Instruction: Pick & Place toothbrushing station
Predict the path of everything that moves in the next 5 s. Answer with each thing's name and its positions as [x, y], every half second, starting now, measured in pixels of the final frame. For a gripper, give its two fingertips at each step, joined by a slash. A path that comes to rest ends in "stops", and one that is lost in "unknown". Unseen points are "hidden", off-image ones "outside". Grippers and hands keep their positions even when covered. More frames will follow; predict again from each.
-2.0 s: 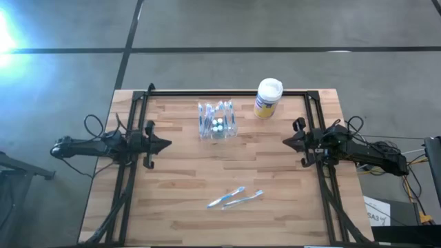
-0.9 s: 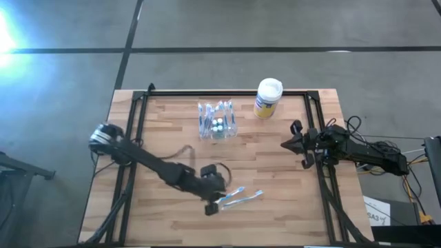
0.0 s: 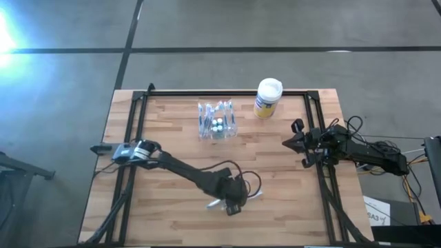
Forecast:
blue and white toothbrush: [226, 198] [225, 198] [224, 195] [223, 183] [217, 162] [205, 146] [193, 131] [202, 120] [208, 116] stops
robot's left gripper: [235, 189]/[237, 197] [233, 188]/[236, 197] [234, 191]/[235, 193] [232, 185]/[232, 186] [212, 151]/[212, 151] [185, 137]/[185, 137] [189, 125]/[189, 125] [208, 113]/[208, 113] [211, 113]/[211, 113] [212, 115]/[212, 115] [209, 118]/[209, 118]

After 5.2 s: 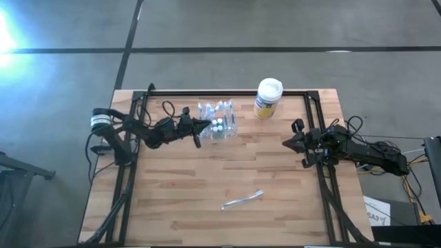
robot's left gripper: [211, 121]/[211, 121] [213, 125]/[213, 125] [209, 123]/[209, 123] [207, 125]/[207, 126] [205, 119]/[206, 123] [198, 145]/[196, 149] [179, 183]/[179, 183] [177, 200]/[177, 200] [186, 210]/[186, 210] [187, 209]/[187, 209] [190, 173]/[190, 174]

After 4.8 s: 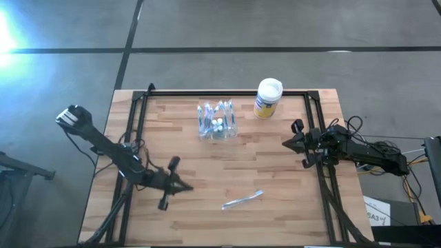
blue and white toothbrush: [243, 200] [243, 200] [243, 200] [243, 200] [243, 200] [243, 200] [243, 200] [242, 198] [241, 195] [234, 185] [226, 174]
robot's left gripper: [193, 191]/[193, 191] [182, 158]/[182, 158] [184, 155]/[185, 155] [184, 159]/[184, 159] [187, 158]/[187, 158] [187, 159]/[188, 160] [187, 159]/[188, 160] [188, 161]/[188, 161] [188, 161]/[188, 161] [190, 163]/[190, 164] [204, 170]/[205, 175]
robot's right gripper: [282, 144]/[282, 144] [282, 144]/[282, 144] [282, 145]/[282, 145] [275, 147]/[275, 147] [271, 156]/[271, 156] [269, 168]/[269, 167] [258, 191]/[255, 182] [254, 201]/[250, 192] [251, 196]/[250, 193] [246, 177]/[246, 177] [235, 167]/[235, 167]

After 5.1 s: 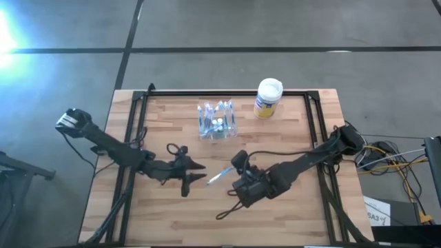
blue and white toothbrush: [225, 172] [227, 163] [227, 162] [225, 164] [223, 163] [217, 161] [207, 165] [214, 174] [223, 170] [232, 167] [234, 161]
robot's left gripper: [206, 168]/[207, 175] [210, 165]/[212, 175] [212, 165]/[213, 173] [212, 168]/[213, 171] [210, 166]/[210, 168] [205, 162]/[205, 165] [196, 165]/[196, 167] [209, 172]/[209, 175] [220, 167]/[220, 169] [221, 164]/[221, 167] [217, 163]/[216, 175]
robot's right gripper: [235, 166]/[235, 165] [233, 159]/[233, 159] [232, 160]/[232, 160] [232, 160]/[232, 160] [236, 161]/[236, 161] [244, 163]/[244, 163] [242, 170]/[240, 162] [238, 173]/[234, 158] [232, 177]/[228, 163] [230, 170]/[229, 166] [232, 166]/[232, 165]

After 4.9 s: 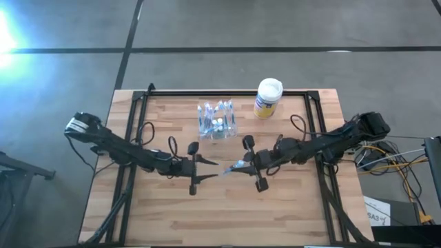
blue and white toothbrush: [234, 167] [234, 141] [231, 135] [228, 129] [226, 124] [225, 122] stops
robot's left gripper: [219, 164]/[219, 174] [198, 160]/[199, 169] [185, 176]/[184, 176] [185, 178]/[184, 179] [183, 176]/[183, 177] [183, 171]/[183, 172] [171, 151]/[171, 151] [155, 124]/[155, 124] [159, 138]/[159, 138] [165, 145]/[165, 145] [173, 144]/[173, 144]
robot's right gripper: [231, 168]/[231, 167] [232, 143]/[233, 143] [231, 121]/[231, 120] [229, 119]/[229, 119] [227, 124]/[227, 123] [231, 125]/[232, 120] [246, 133]/[246, 128] [269, 127]/[269, 127] [275, 128]/[275, 128] [283, 132]/[283, 132] [282, 133]/[282, 133]

